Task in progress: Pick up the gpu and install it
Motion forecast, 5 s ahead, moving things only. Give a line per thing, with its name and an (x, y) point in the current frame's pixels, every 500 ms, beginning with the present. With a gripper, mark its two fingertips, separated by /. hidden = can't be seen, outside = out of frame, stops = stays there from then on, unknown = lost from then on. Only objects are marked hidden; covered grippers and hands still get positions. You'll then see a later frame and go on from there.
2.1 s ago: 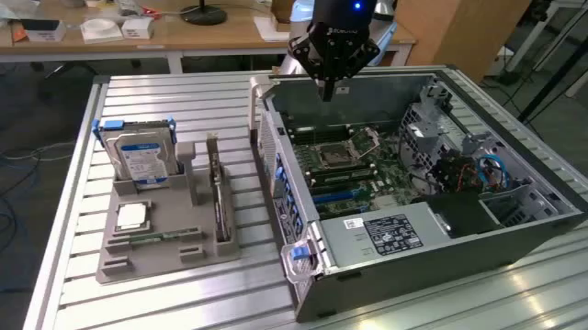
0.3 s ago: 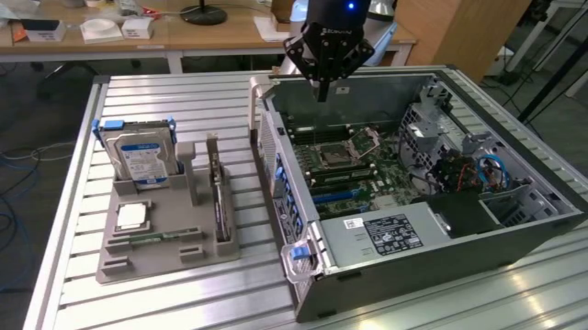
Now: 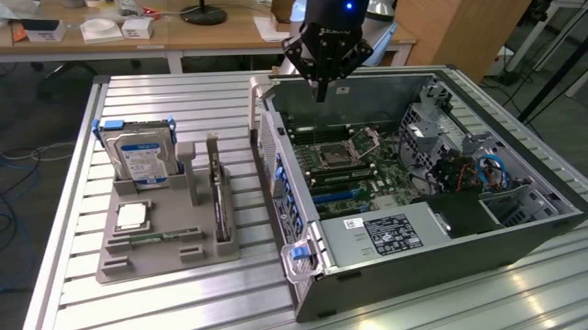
gripper: (317, 100)/(317, 100) (314, 100)/(314, 100) (311, 100)/(311, 100) (309, 101)/(308, 101) (306, 101)/(306, 101) (304, 101)/(303, 101) (301, 102)/(301, 102) (298, 102)/(297, 102) (297, 102)/(296, 102) (295, 102)/(295, 102) (291, 103)/(291, 103)

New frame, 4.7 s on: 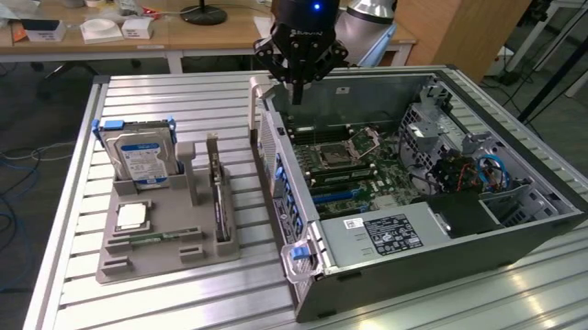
gripper: (293, 103)/(293, 103) (289, 103)/(289, 103) (285, 103)/(284, 103) (281, 104)/(281, 104) (278, 104)/(278, 104) (275, 104)/(275, 104) (272, 105)/(271, 105) (268, 105)/(268, 105) (264, 105)/(264, 105) (261, 106)/(261, 106) (257, 106)/(257, 106)

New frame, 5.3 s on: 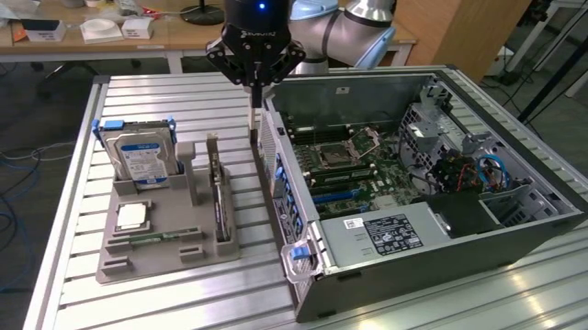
gripper: (255, 106)/(254, 106) (250, 107)/(250, 107) (245, 107)/(245, 107) (240, 108)/(240, 108) (235, 108)/(235, 108) (230, 109)/(229, 109) (224, 109)/(224, 109) (219, 110)/(218, 110) (213, 110)/(213, 110) (208, 111)/(207, 111) (202, 112)/(201, 112)

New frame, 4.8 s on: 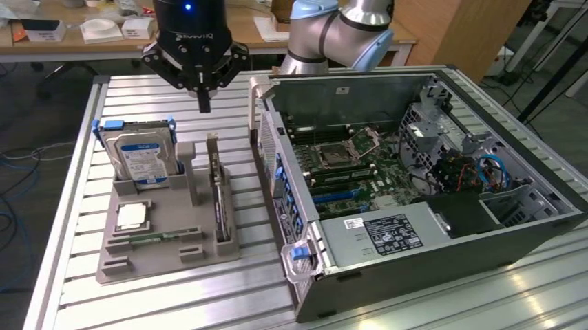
gripper: (204, 111)/(204, 112) (199, 112)/(199, 112) (199, 112)/(198, 112) (199, 112)/(198, 112) (199, 112)/(198, 112) (199, 116)/(199, 116) (200, 121)/(200, 121) (201, 124)/(200, 124) stops

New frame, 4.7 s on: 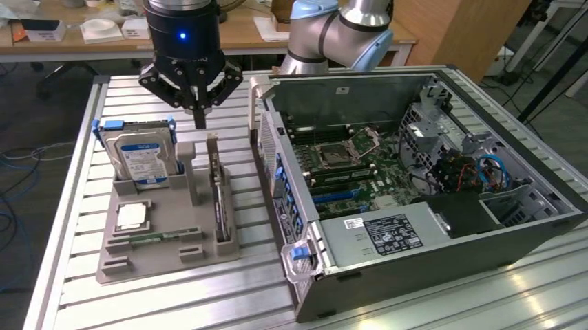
gripper: (201, 127)/(201, 127) (201, 127)/(201, 127) (205, 127)/(197, 128) (211, 126)/(190, 128) (212, 126)/(189, 128) (212, 126)/(189, 127) (214, 126)/(187, 127) (214, 126)/(187, 128) (215, 127)/(187, 128) stops

